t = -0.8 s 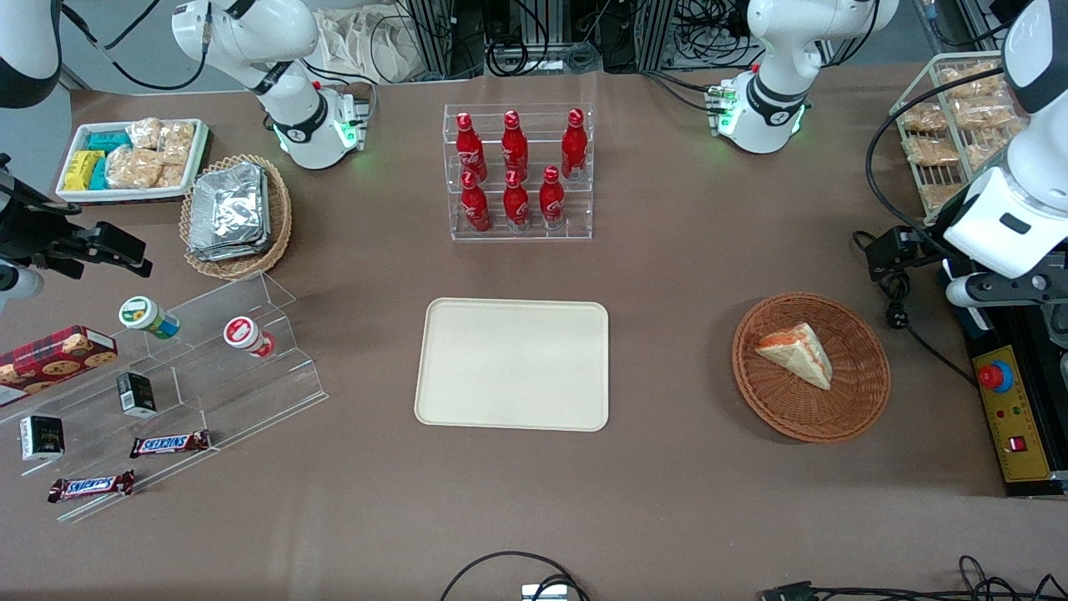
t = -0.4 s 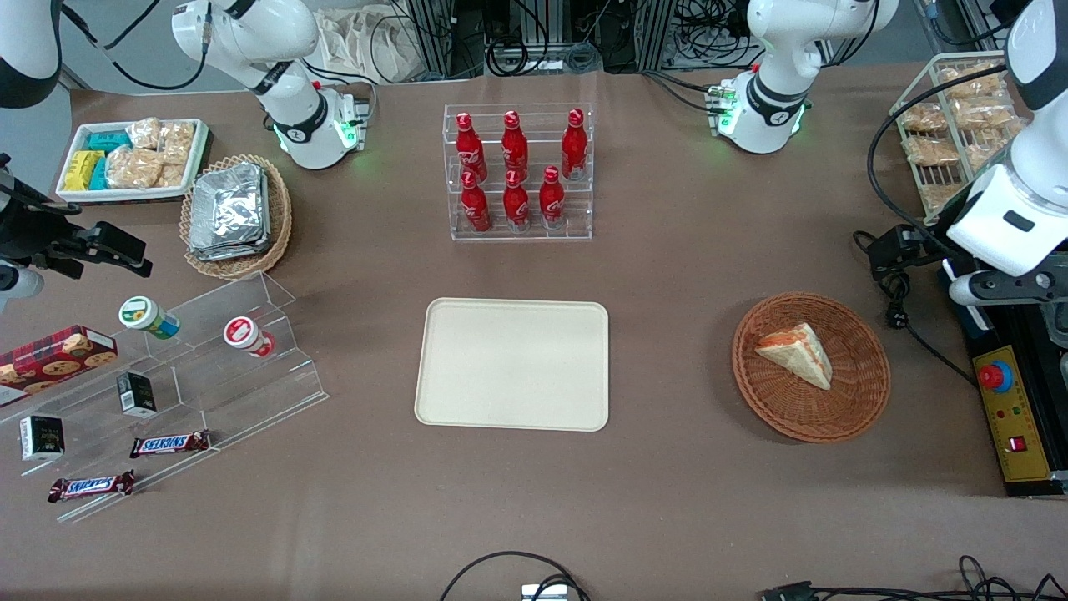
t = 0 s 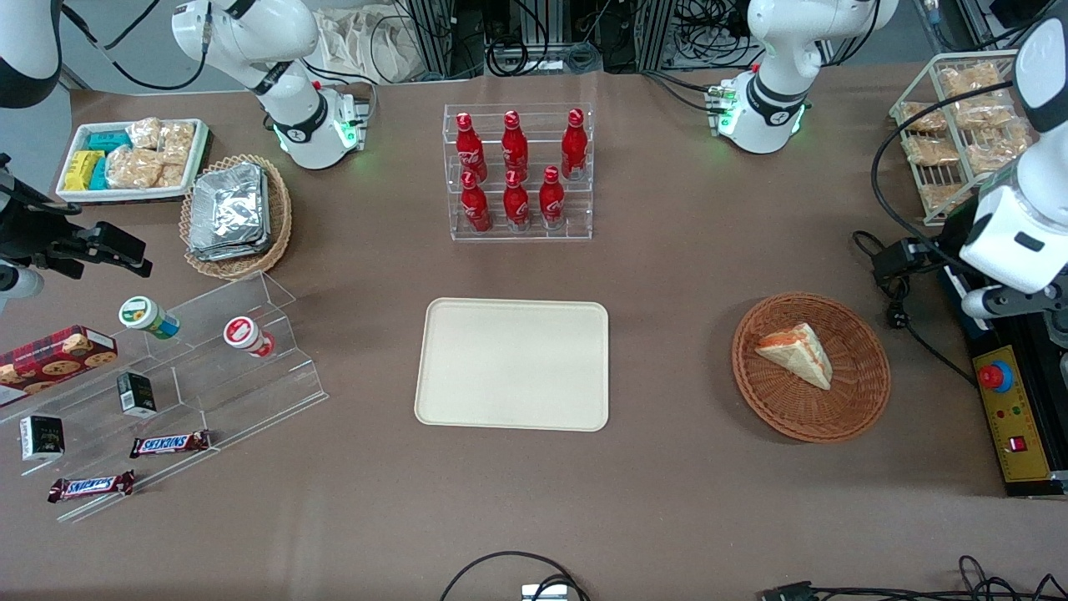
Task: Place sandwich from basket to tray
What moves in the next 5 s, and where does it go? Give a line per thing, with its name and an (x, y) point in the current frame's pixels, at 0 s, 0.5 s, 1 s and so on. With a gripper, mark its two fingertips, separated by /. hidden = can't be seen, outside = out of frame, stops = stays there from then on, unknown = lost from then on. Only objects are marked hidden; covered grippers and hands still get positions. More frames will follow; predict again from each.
triangular sandwich: (798, 354) (798, 354) (798, 354) (798, 354) (798, 354) (798, 358) (802, 349) (757, 345) (669, 347) (609, 360) (578, 376)
gripper: (879, 279)/(946, 268) (844, 324)/(889, 295) (811, 339)/(844, 309) (795, 352)/(825, 323) (786, 360)/(814, 332) (790, 357)/(803, 343) (809, 343)/(818, 337) (754, 317)/(765, 315) (657, 301)/(668, 301) (586, 335)/(596, 337) (578, 353)/(586, 355)

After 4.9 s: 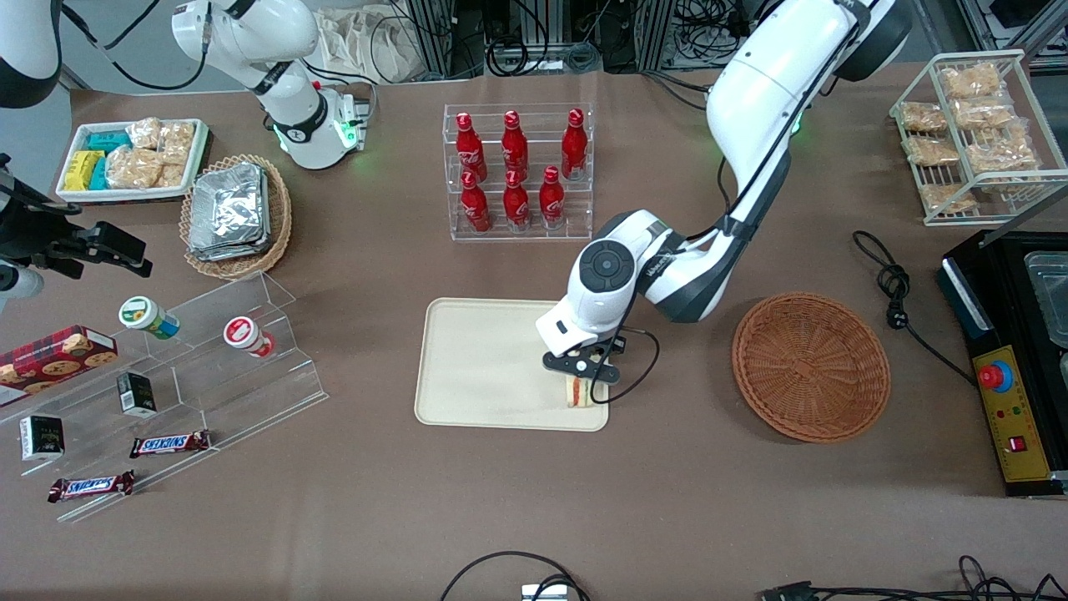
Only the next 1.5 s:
gripper: (579, 351)/(588, 354) (567, 349)/(582, 353) (551, 344)/(598, 351) (625, 337)/(683, 337)

